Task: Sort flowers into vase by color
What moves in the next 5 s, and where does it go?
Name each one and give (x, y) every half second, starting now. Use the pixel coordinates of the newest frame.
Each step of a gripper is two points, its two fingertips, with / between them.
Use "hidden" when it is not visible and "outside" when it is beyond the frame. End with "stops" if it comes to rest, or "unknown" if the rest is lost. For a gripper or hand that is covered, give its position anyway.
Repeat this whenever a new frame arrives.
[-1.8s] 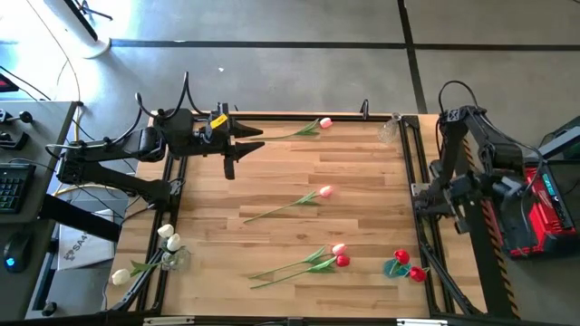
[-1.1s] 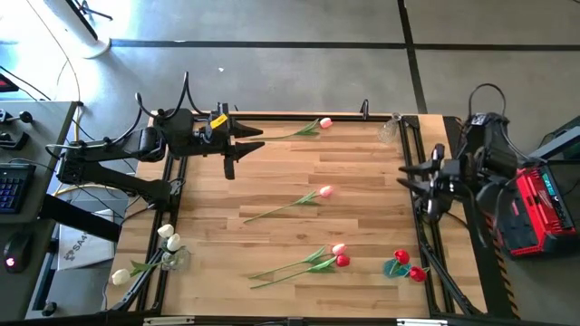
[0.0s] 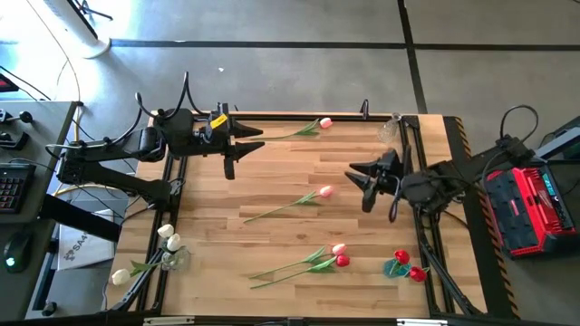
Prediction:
robot's left gripper: (263, 134)/(265, 143) (263, 134)/(265, 143) (263, 134)/(265, 143) (263, 133)/(265, 142) (267, 137)/(268, 146) (271, 143)/(272, 151) (261, 145)/(263, 152) (288, 194)/(289, 202) (301, 239)/(302, 246) (304, 264)/(304, 272) (302, 268)/(301, 276)
robot's right gripper: (345, 173)/(348, 167) (352, 161)/(356, 155) (345, 161)/(349, 154) (344, 168)/(347, 162) (343, 169)/(346, 163) (343, 169)/(346, 162) (344, 167)/(347, 161) (350, 171)/(353, 166) (350, 180)/(354, 174) (352, 188)/(355, 183) (352, 190)/(355, 185)

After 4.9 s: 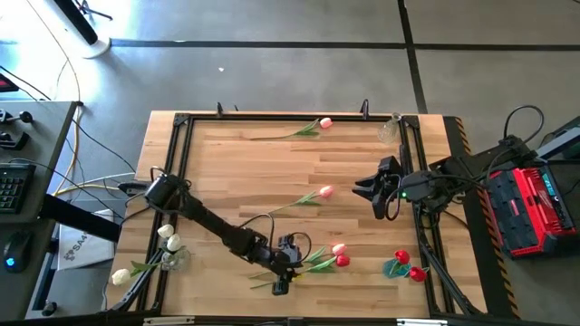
red tulip: (314, 269) (314, 268) (314, 269) (314, 273) (320, 269) (333, 233) (343, 182) (343, 141) (343, 139) stops
robot's left gripper: (302, 267)/(301, 275) (300, 268)/(300, 274) (299, 271)/(299, 272) (301, 273)/(301, 273) (305, 269)/(305, 269) (314, 235)/(314, 235) (321, 192)/(321, 192) (326, 156)/(326, 156) (328, 153)/(328, 153) stops
robot's right gripper: (352, 190)/(355, 184) (353, 191)/(356, 185) (354, 191)/(356, 186) (354, 194)/(356, 189) (354, 194)/(356, 189) (361, 187)/(363, 181) (375, 172)/(377, 167) (366, 166)/(367, 159) (343, 158)/(347, 145) (331, 151)/(333, 141) (329, 142)/(330, 141)

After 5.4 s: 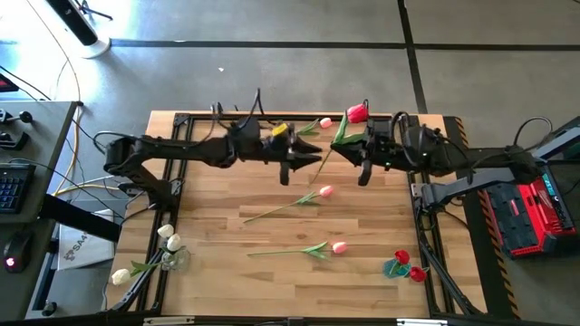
red tulip: (340, 136) (360, 135) (360, 142) (363, 147) (366, 148) (375, 147) (378, 150) (388, 159) (410, 163) (431, 167) (453, 171)
robot's left gripper: (323, 152)/(322, 158) (288, 136)/(288, 146) (279, 138)/(280, 148) (267, 135)/(268, 144) stops
robot's right gripper: (331, 144)/(331, 144) (352, 144)/(352, 144) (351, 153)/(351, 153) (355, 159)/(355, 159) (357, 161)/(357, 161) (369, 158)/(369, 158) (370, 162)/(370, 162) (380, 173)/(380, 173) (429, 178)/(429, 178) (445, 178)/(445, 178) (443, 183)/(443, 183)

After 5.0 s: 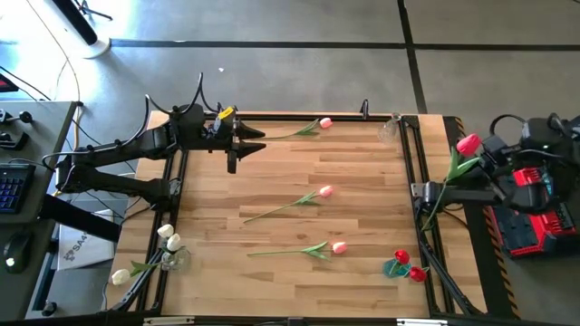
red tulip: (453, 171) (453, 183) (453, 194) (451, 203) (445, 207) (448, 213) (452, 209) (455, 210) (455, 209) (455, 208) (448, 216)
robot's right gripper: (443, 183)/(443, 183) (441, 192)/(441, 192) (445, 205)/(445, 205) (442, 208)/(442, 208) (434, 216)/(434, 216) (439, 226)/(439, 226) (444, 220)/(444, 220) (449, 223)/(449, 223) (452, 231)/(452, 231) (446, 222)/(446, 222) (443, 230)/(443, 230)

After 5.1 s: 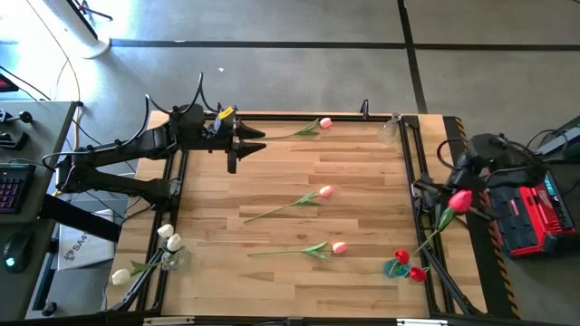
red tulip: (447, 217) (430, 224) (424, 226) (418, 242) (428, 242) (432, 244) (434, 248) stops
red tulip: (400, 260) (400, 260) (402, 262) (402, 262) (403, 254) (403, 250) (403, 246) stops
red tulip: (414, 273) (414, 273) (414, 273) (414, 273) (413, 266) (411, 263) (409, 261) stops
robot's right gripper: (439, 231)/(439, 231) (424, 236)/(424, 236) (418, 238)/(418, 238) (423, 250)/(411, 245) (442, 245)/(431, 239) (445, 251)/(427, 243) (460, 253)/(438, 247) (469, 254)/(444, 251) (433, 243)/(412, 233) (377, 197)/(369, 183) (323, 167)/(325, 159)

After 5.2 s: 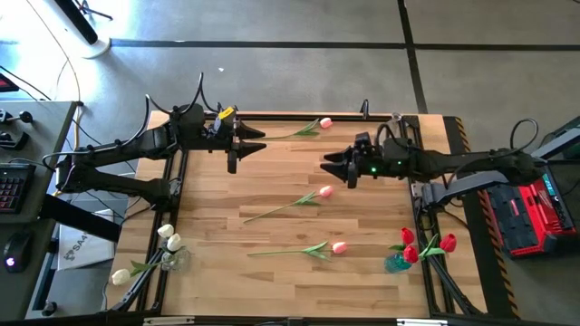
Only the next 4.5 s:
pink tulip: (310, 250) (310, 250) (310, 250) (310, 250) (310, 250) (310, 250) (310, 250) (310, 250) (310, 245) (312, 235)
robot's left gripper: (265, 136)/(266, 145) (265, 136)/(266, 145) (265, 136)/(266, 145) (267, 150)/(268, 159) (288, 205)/(287, 213) (296, 236)/(293, 245) (297, 243)/(294, 252) (294, 246)/(292, 255) (293, 246)/(293, 249) (294, 242)/(294, 242)
robot's right gripper: (320, 165)/(323, 158) (323, 168)/(326, 162) (332, 171)/(338, 170) (339, 176)/(345, 175) (350, 183)/(357, 182) (352, 186)/(359, 185) (353, 191)/(360, 189) (353, 190)/(360, 189) (353, 190)/(360, 188) (352, 185)/(358, 184)

